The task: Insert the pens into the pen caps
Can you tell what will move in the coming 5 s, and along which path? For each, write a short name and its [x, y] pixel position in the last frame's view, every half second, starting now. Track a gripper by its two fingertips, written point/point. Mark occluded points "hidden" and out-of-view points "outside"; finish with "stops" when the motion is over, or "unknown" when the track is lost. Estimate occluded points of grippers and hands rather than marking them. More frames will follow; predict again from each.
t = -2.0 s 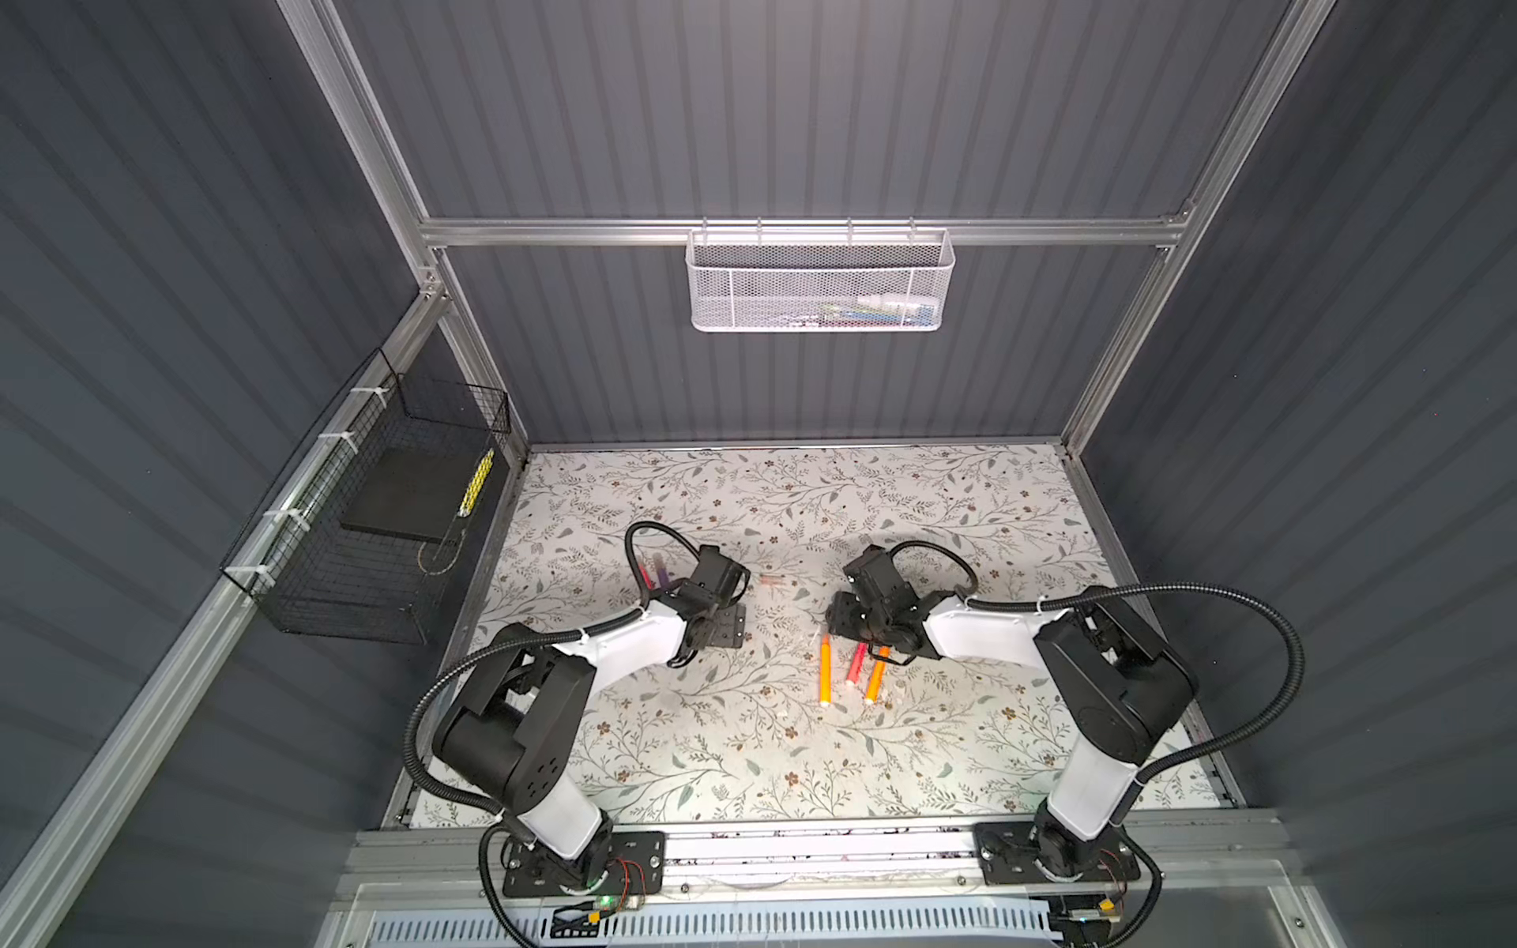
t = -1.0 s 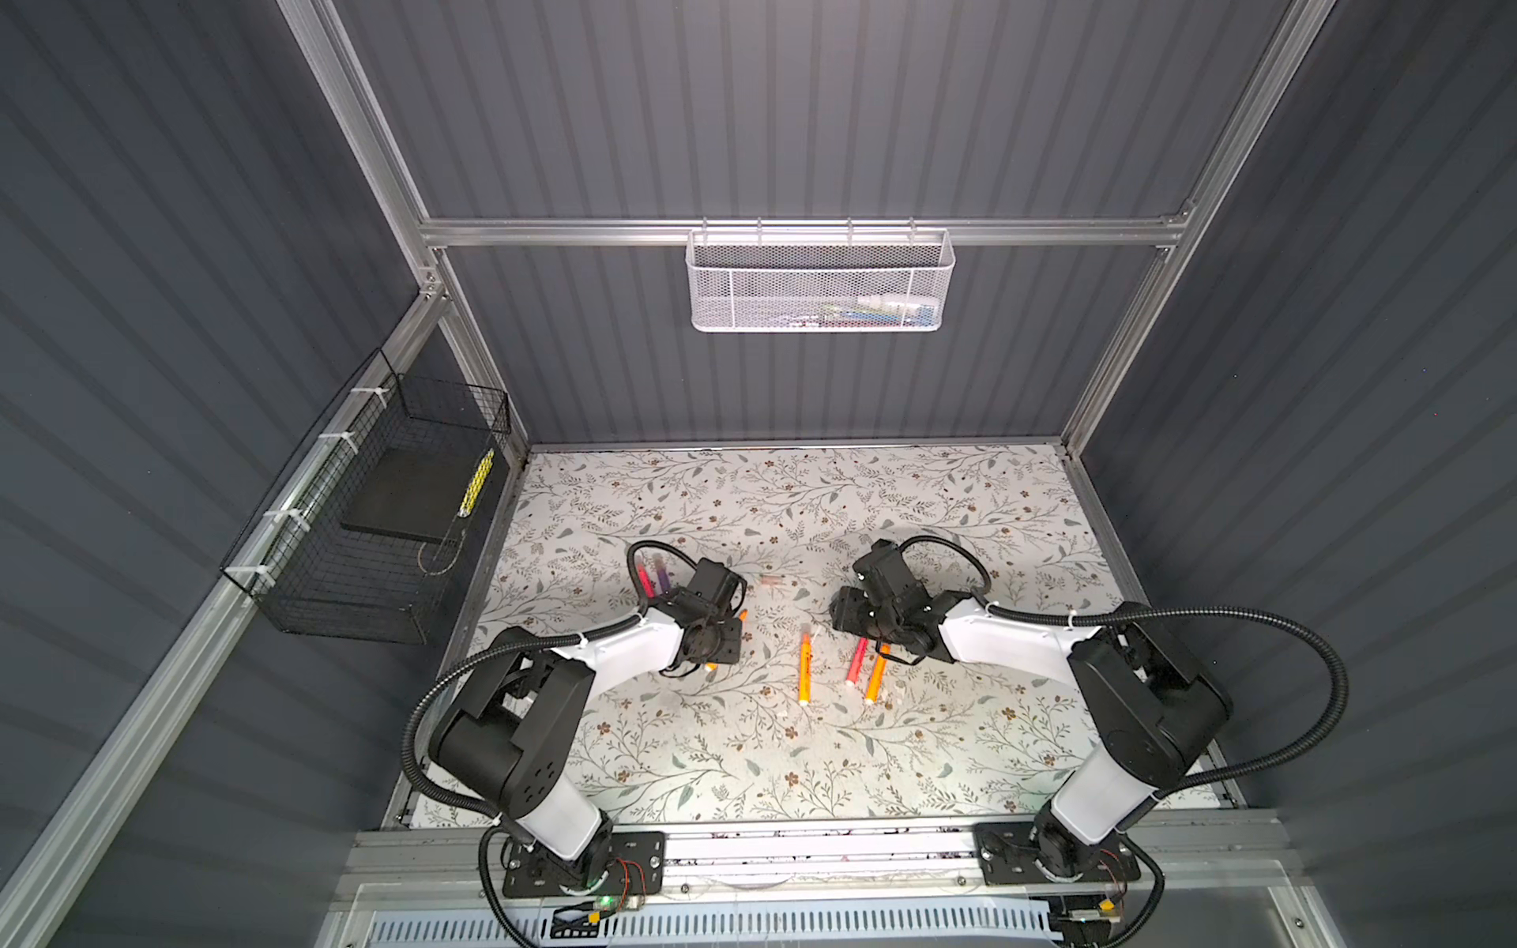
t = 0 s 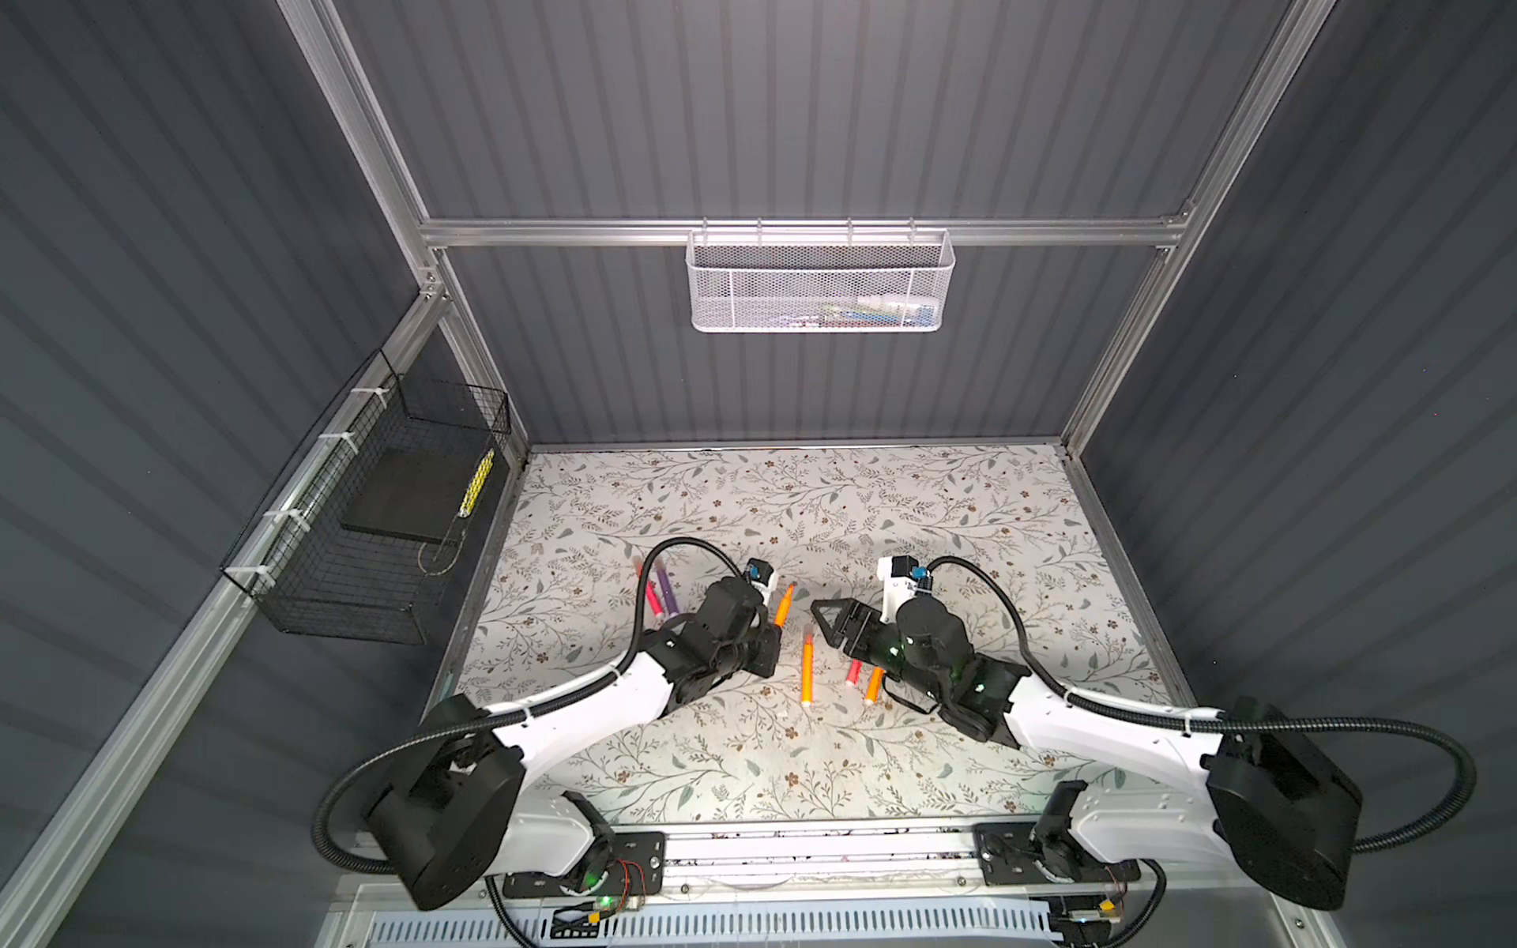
orange pen: [782, 611] [806, 625] [802, 627] [795, 626] [782, 622] [722, 599] [732, 611] stops
robot's left gripper: [773, 633]/[780, 635] [795, 644]/[802, 649] [795, 638]/[815, 652] [794, 634]/[815, 648] [796, 635]/[803, 640] [729, 617]/[737, 619] [741, 628]/[748, 631] stops
robot's right gripper: [813, 604]/[840, 614] [802, 609]/[812, 614] [801, 607]/[806, 610] [791, 605]/[796, 609] [786, 603]/[797, 613] [824, 577]/[856, 592] [792, 573]/[832, 572] [760, 573]/[799, 568] [757, 572]/[792, 566] [770, 584]/[803, 579] [792, 589]/[826, 586]

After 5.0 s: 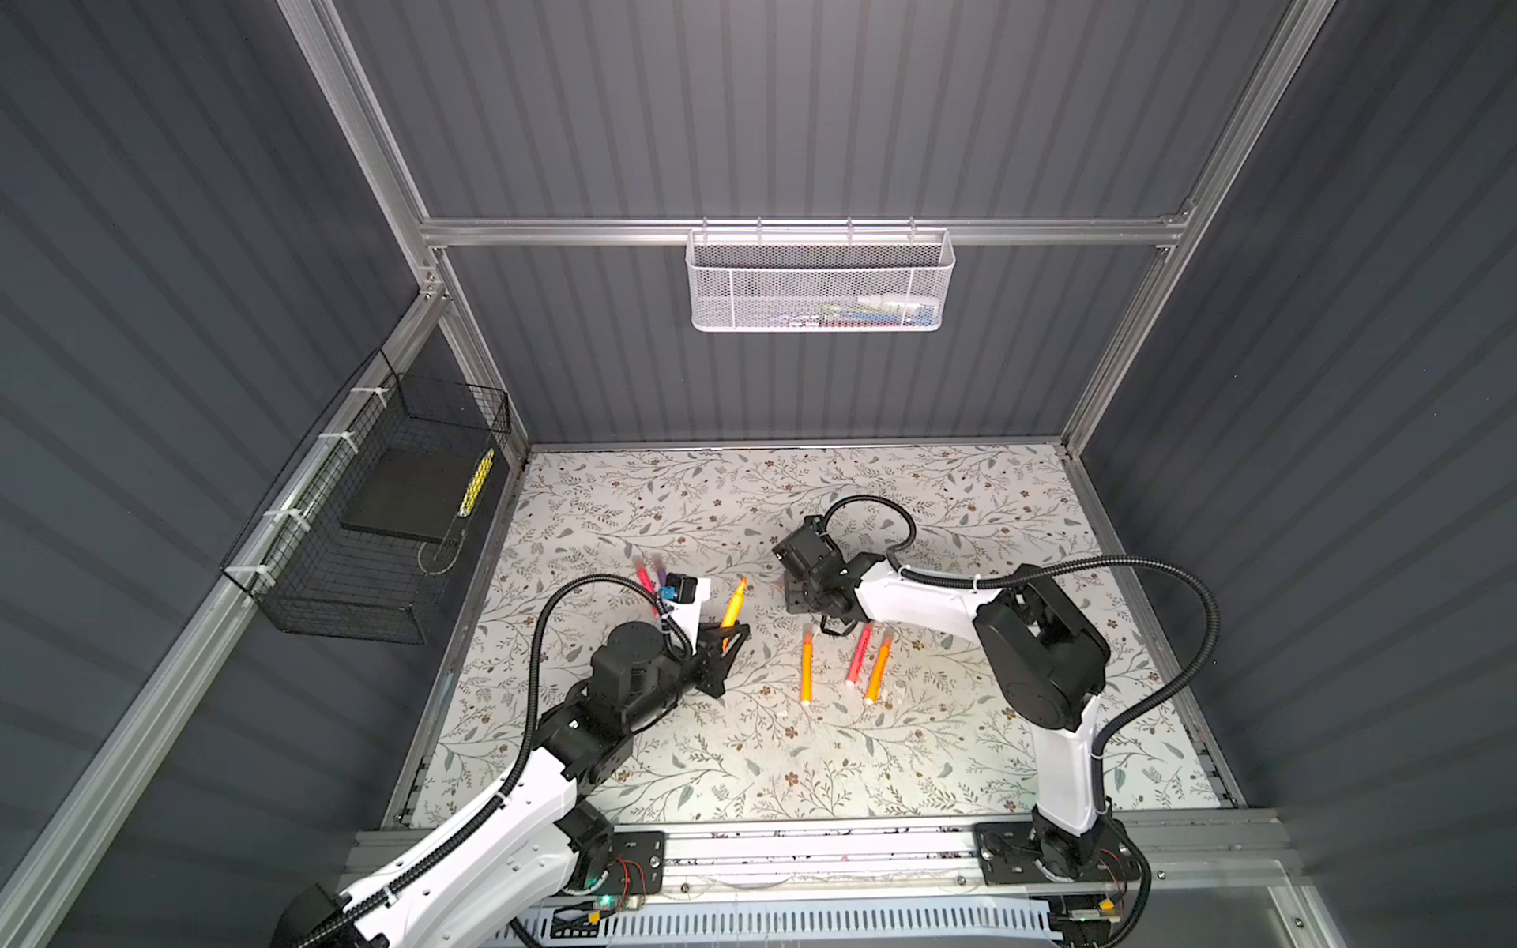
orange pen: [732, 609] [730, 609] [730, 610] [730, 611] [739, 617] [790, 651] [793, 637] [789, 635] [791, 632] [793, 628] [809, 622]
robot's left gripper: [740, 626]/[747, 629] [738, 626]/[746, 629] [738, 626]/[745, 629] [738, 627]/[745, 629] [745, 632]/[752, 635] [799, 670]/[805, 675] [803, 651]/[810, 655] [800, 647]/[806, 652] [798, 645]/[805, 649] [806, 639]/[812, 643] [826, 631]/[831, 634]
robot's right gripper: [791, 588]/[825, 585] [770, 562]/[805, 566] [793, 575]/[812, 577] [795, 573]/[814, 575] [806, 576]/[814, 577] [836, 561]/[841, 565] [820, 566]/[823, 569] [812, 565]/[815, 568] [806, 572]/[808, 574] [806, 577]/[809, 579] [826, 576]/[828, 576]

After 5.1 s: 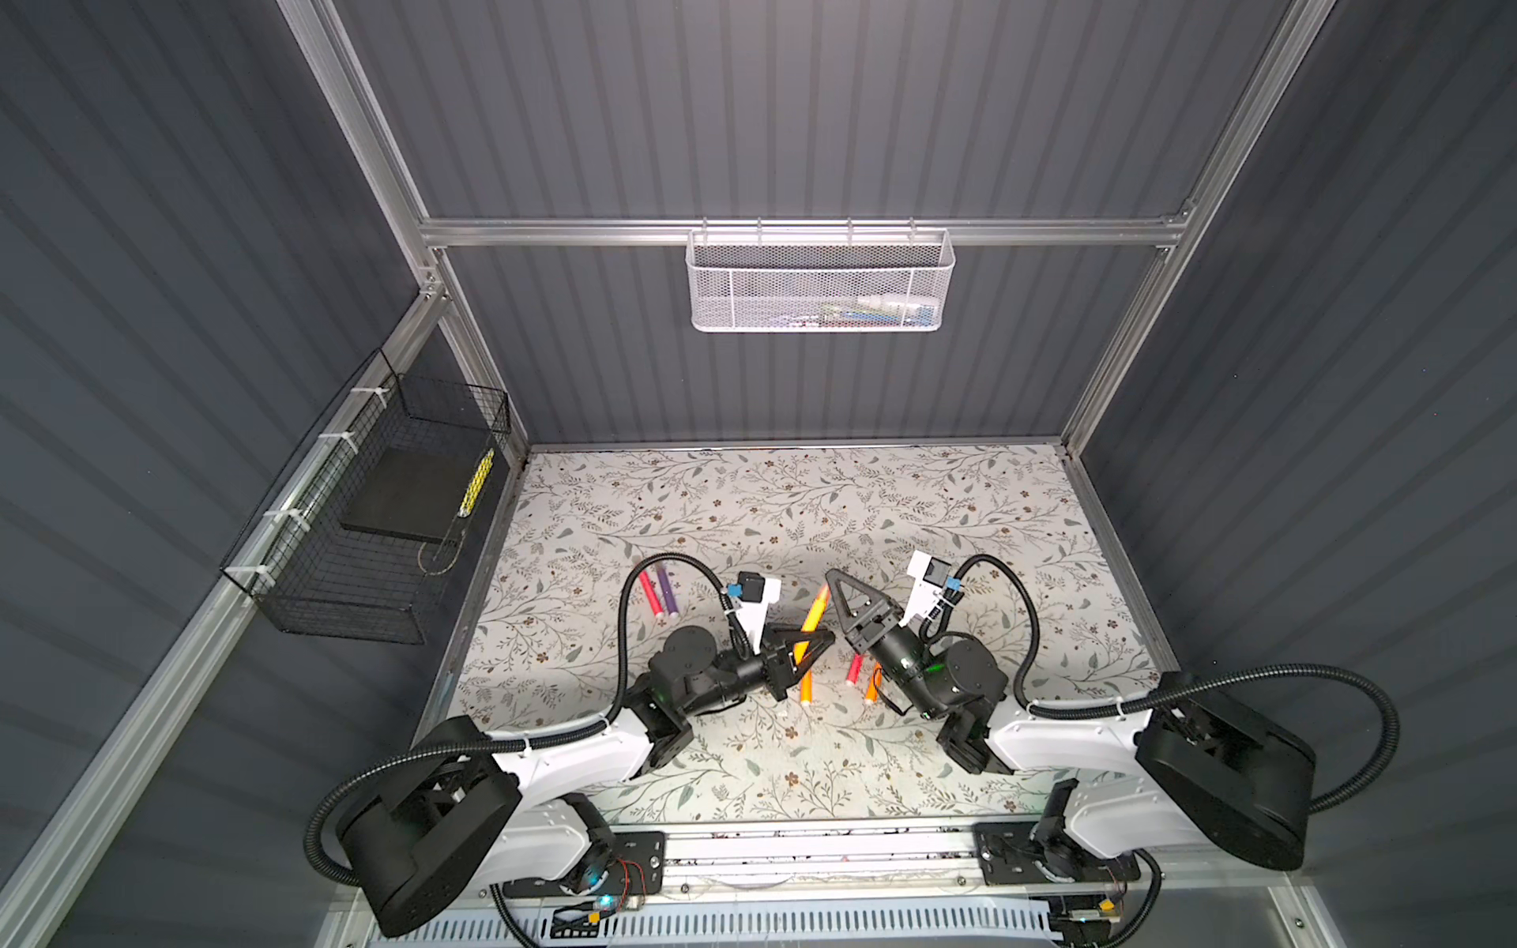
orange pen: [811, 621] [805, 609] [811, 619] [811, 632] [814, 626] [816, 611] [814, 593] [793, 599] [774, 572] [761, 559] [760, 595]
translucent pink pen cap: [827, 583] [823, 569] [830, 583] [832, 604] [835, 597] [842, 583] [839, 567] [813, 573] [791, 544] [774, 531] [771, 568]
robot's left gripper: [826, 630]/[831, 634] [822, 611]/[826, 615] [829, 631]/[834, 637] [827, 643]/[831, 649] [821, 639]/[826, 645] [836, 614]/[839, 620] [828, 590]/[831, 596] [810, 610]/[814, 615] [819, 619]/[821, 625] [760, 564]/[767, 568] [761, 638]/[768, 640]
robot's right gripper: [827, 576]/[829, 575] [828, 613]/[837, 605] [838, 580]/[854, 569] [819, 576]/[828, 573] [818, 578]/[822, 577] [838, 558]/[841, 556] [831, 534]/[834, 533] [810, 561]/[813, 560] [819, 576]/[821, 573] [809, 627]/[832, 615] [916, 585]/[968, 606]

